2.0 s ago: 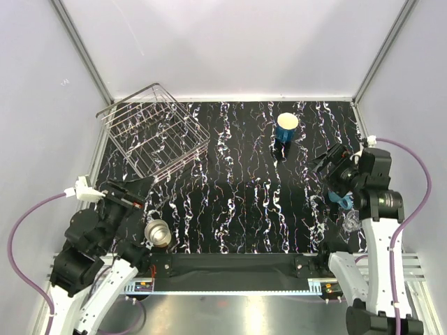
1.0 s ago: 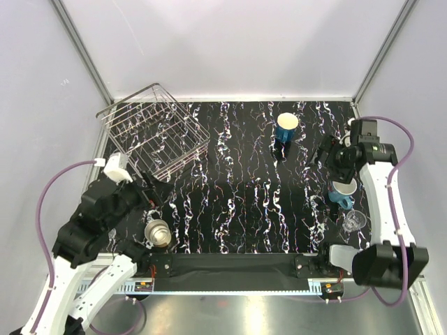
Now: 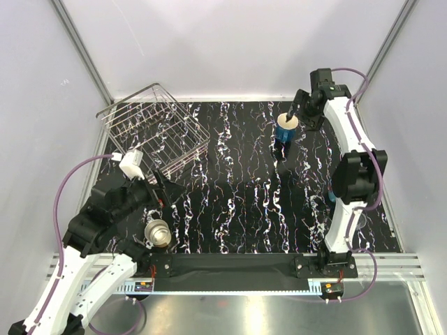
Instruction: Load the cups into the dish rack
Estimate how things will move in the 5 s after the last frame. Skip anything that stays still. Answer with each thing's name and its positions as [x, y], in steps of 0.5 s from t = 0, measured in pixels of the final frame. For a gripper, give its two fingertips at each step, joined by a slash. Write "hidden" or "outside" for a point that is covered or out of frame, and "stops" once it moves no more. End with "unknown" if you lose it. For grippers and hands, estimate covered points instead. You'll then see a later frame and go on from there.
dark blue mug: [286, 128] [286, 128] [286, 128] [286, 124] [282, 127] [273, 166] [272, 173] [273, 170] [274, 172] [277, 172] [278, 171]
robot's left gripper: [166, 189]/[186, 188] [169, 189]/[188, 189] [171, 190]/[189, 191] [175, 192]/[190, 194] [203, 183]/[211, 186] [249, 205]/[254, 213] [256, 210]/[260, 216] [262, 202]/[264, 207] [277, 192]/[278, 195] [283, 193]/[283, 193] [289, 194]/[289, 192]
robot's right gripper: [288, 121]/[305, 130] [292, 117]/[305, 123] [294, 125]/[300, 128] [297, 126]/[297, 126] [296, 124]/[296, 125] [286, 166]/[286, 167] [284, 175]/[284, 175] [283, 170]/[283, 171] [283, 173]/[283, 174] stops

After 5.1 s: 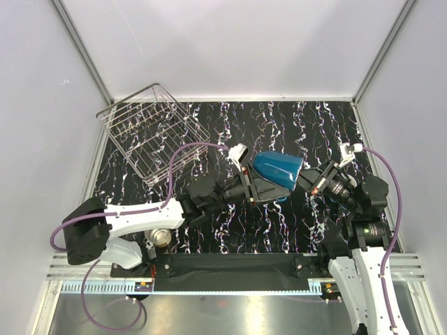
dark blue mug: [278, 171] [272, 170] [246, 163] [186, 136] hidden hidden hidden hidden [174, 128] [174, 128] hidden
robot's left gripper: [289, 193]/[289, 191] [288, 192]/[288, 191] [253, 187]/[255, 188] [178, 148]/[181, 147] [160, 130]/[163, 129] [167, 132]/[170, 132] [172, 136]/[175, 136] [174, 138]/[177, 137] [170, 136]/[186, 132] [166, 132]/[186, 124] [197, 120]/[214, 115]
robot's right gripper: [285, 173]/[285, 173] [287, 174]/[287, 174] [285, 176]/[290, 181] [287, 181]/[295, 187] [288, 186]/[298, 192] [289, 186]/[298, 192] [288, 183]/[297, 191] [288, 182]/[297, 190] [288, 182]/[298, 190] [293, 177]/[309, 190] [311, 166]/[332, 182]

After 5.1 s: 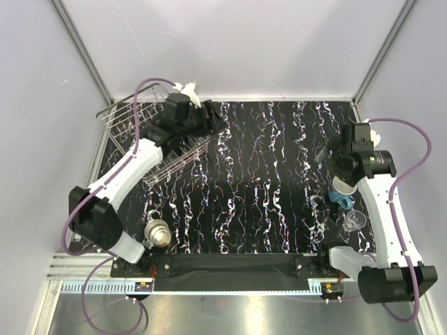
light blue mug with red flower: [342, 191] [342, 191] [343, 189] [342, 187] [327, 160] [313, 133] [290, 121] [260, 132] [248, 130] [247, 129] [252, 134]
robot's left gripper: [212, 128]/[226, 125] [231, 142]/[240, 141] [232, 143]/[240, 142] [233, 142]/[242, 141] [237, 140]/[245, 138] [250, 135]/[253, 135] [260, 140]/[256, 151] [259, 143]/[255, 158] [255, 143]/[253, 151] [252, 142]/[252, 144] [253, 148]/[253, 149]
robot's right gripper: [320, 162]/[341, 178] [335, 163]/[354, 177] [328, 169]/[344, 180] [332, 180]/[334, 182] [331, 159]/[333, 161] [307, 116]/[308, 118] [297, 104]/[296, 106] [264, 119]/[263, 122] [250, 115]/[249, 118] [251, 116]/[250, 118] [254, 124]/[263, 139]

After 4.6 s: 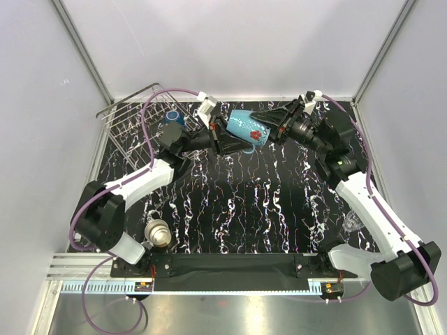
light blue mug with red flower: [249, 129] [253, 135] [232, 134] [186, 130] [177, 130] [181, 133] [184, 135] [185, 140] stops
robot's left gripper: [252, 142]/[252, 144] [253, 149]/[253, 151] [231, 146]/[233, 146] [179, 147]/[182, 147] [165, 143]/[168, 143] [172, 144]/[175, 145] [178, 144]/[181, 145] [180, 149]/[182, 150] [180, 154]/[183, 155] [175, 151]/[187, 153] [169, 142]/[185, 144]
robot's right gripper: [251, 115]/[250, 121] [258, 130]/[269, 144] [283, 175]/[302, 184] [279, 188]/[296, 196] [278, 182]/[297, 188] [277, 178]/[297, 182] [278, 179]/[297, 183] [277, 179]/[296, 183] [276, 179]/[295, 184] [275, 180]/[294, 185] [278, 180]/[298, 187]

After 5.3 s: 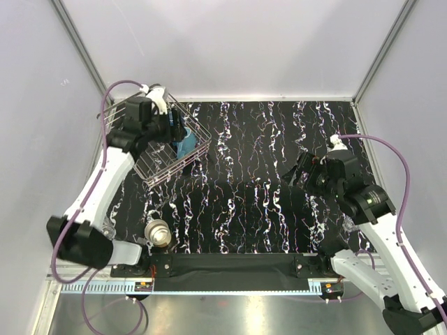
clear glass tumbler: [354, 221] [354, 221] [354, 221] [354, 221] [354, 221] [354, 221] [353, 221] [350, 217] [337, 193] [313, 159] [289, 139]
robot's left gripper: [170, 133]/[187, 133] [208, 150]/[225, 156] [228, 171]/[241, 183] [230, 173]/[243, 185] [235, 179]/[248, 190] [236, 180]/[248, 191] [235, 180]/[248, 191] [232, 179]/[246, 190] [235, 180]/[249, 192] [248, 169]/[260, 174] [246, 154]/[254, 154]
robot's right gripper: [284, 178]/[306, 186] [314, 165]/[335, 179] [339, 182]/[351, 197] [349, 192]/[360, 211] [353, 198]/[361, 217] [352, 201]/[359, 219] [349, 210]/[353, 222] [348, 214]/[348, 216] [332, 181]/[333, 182] [316, 148]/[316, 150] [287, 135]/[287, 135]

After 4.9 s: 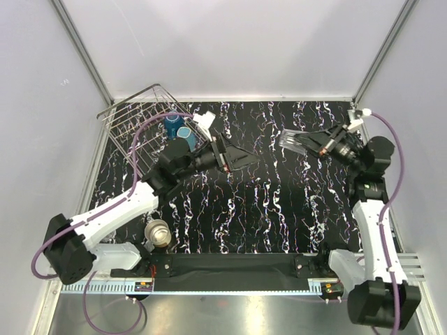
clear glass tumbler: [294, 142] [267, 129] [253, 132] [246, 135] [244, 137] [244, 139] [227, 140] [171, 134] [150, 131] [153, 134] [155, 136]
robot's left gripper: [251, 157]/[259, 157] [233, 146]/[239, 146] [235, 141]/[244, 143] [239, 136]/[247, 140] [237, 132]/[243, 136] [237, 132]/[240, 134] [223, 137]/[230, 139] [149, 122]/[162, 118] [146, 138]/[158, 133] stops
robot's right gripper: [295, 136]/[295, 137] [268, 125]/[268, 125] [255, 129]/[255, 129] [248, 131]/[247, 131] [246, 133]/[245, 133] [246, 135]/[245, 135] [246, 143]/[247, 148] [256, 163]/[269, 167] [259, 169]/[273, 171] [257, 170]/[272, 172] [254, 168]/[269, 171]

